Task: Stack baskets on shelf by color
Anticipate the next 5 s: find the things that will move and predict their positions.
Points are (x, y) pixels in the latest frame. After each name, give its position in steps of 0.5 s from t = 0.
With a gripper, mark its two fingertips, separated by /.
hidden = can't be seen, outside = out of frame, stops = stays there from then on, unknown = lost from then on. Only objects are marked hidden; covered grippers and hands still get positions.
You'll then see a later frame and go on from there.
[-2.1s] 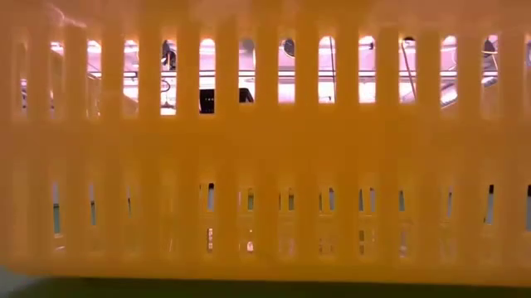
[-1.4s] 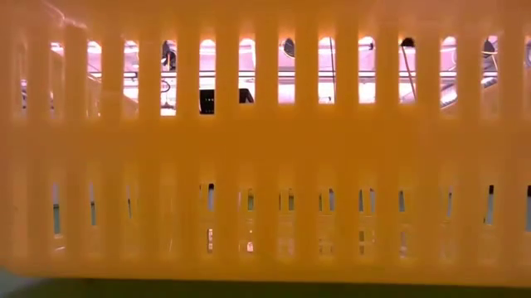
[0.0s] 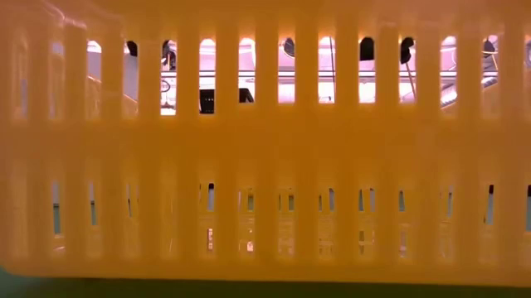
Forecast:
white plastic basket: (79, 103) (79, 95) (83, 99) (58, 108) (54, 111) (57, 115) (66, 119) (79, 123) (93, 127) hidden hidden
left gripper: (116, 58)/(134, 55) (116, 51)/(134, 50) (129, 66)/(149, 68) (149, 79)/(164, 76) (118, 79)/(133, 76) (102, 71)/(119, 72) (103, 70)/(122, 72) (114, 74)/(134, 75) (126, 78)/(147, 78) (117, 79)/(137, 79) (102, 79)/(121, 79)

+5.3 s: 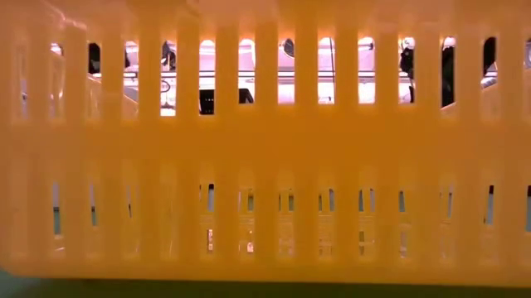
white plastic basket: hidden hidden hidden hidden hidden hidden hidden (440, 74) (314, 78) (156, 82) (120, 84)
left gripper: (93, 79)/(112, 79) (46, 62)/(62, 58) (43, 60)/(60, 56) outside (145, 70)/(166, 68) (145, 67)/(166, 64) (105, 57)/(125, 56) outside outside outside outside
right gripper: (415, 103)/(448, 108) (405, 103)/(431, 103) (411, 103)/(446, 108) (431, 108)/(450, 109) (417, 102)/(447, 111) (408, 106)/(444, 115) (417, 101)/(447, 108) outside outside outside outside

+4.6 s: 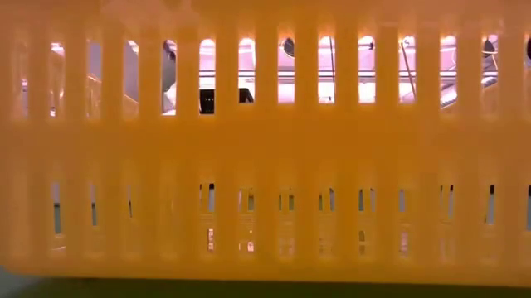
white plastic basket: (124, 83) (119, 85) (114, 86) (79, 116) (79, 119) (81, 120) (89, 117) (98, 112) (108, 108) (88, 122) (79, 131)
left gripper: outside outside outside outside outside (129, 79)/(145, 81) (130, 78)/(145, 78) (132, 78)/(145, 72) (134, 78)/(145, 66) (115, 81)/(131, 75) (112, 78)/(129, 71)

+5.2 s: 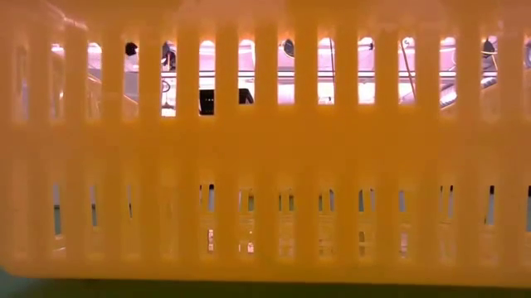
white plastic basket: (79, 132) (80, 132) (85, 131) (90, 118) (102, 82) (178, 29) hidden (284, 73) (278, 84) stops
left gripper: (114, 74)/(131, 66) (96, 79)/(116, 79) (81, 97)/(99, 96) (71, 97)/(91, 93) (58, 70)/(75, 66) outside outside (294, 71)/(300, 63) (291, 84)/(299, 76) (291, 83)/(297, 76) (285, 83)/(293, 75)

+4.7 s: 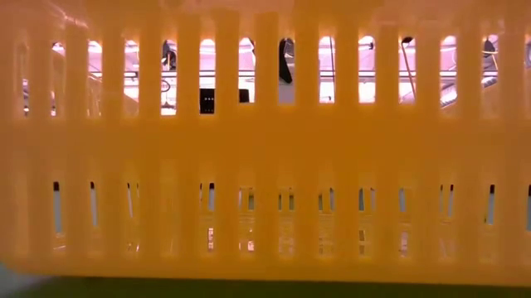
left gripper: (290, 83)/(297, 76) (282, 84)/(290, 74) (279, 75)/(284, 66) (261, 66)/(274, 60) outside outside outside outside outside outside outside

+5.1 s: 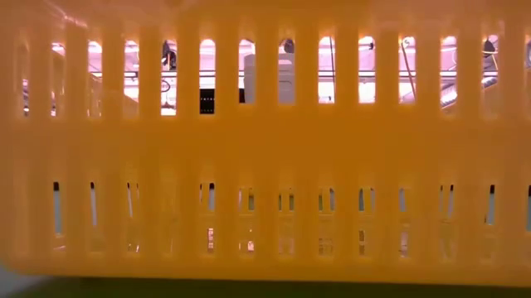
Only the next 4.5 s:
yellow slotted basket: (278, 132) (278, 132) (282, 132) (274, 141) stops
yellow slotted basket: hidden (253, 37) (270, 58) (270, 91) (267, 103) (267, 103) (267, 103) (271, 111) (273, 120) (271, 129)

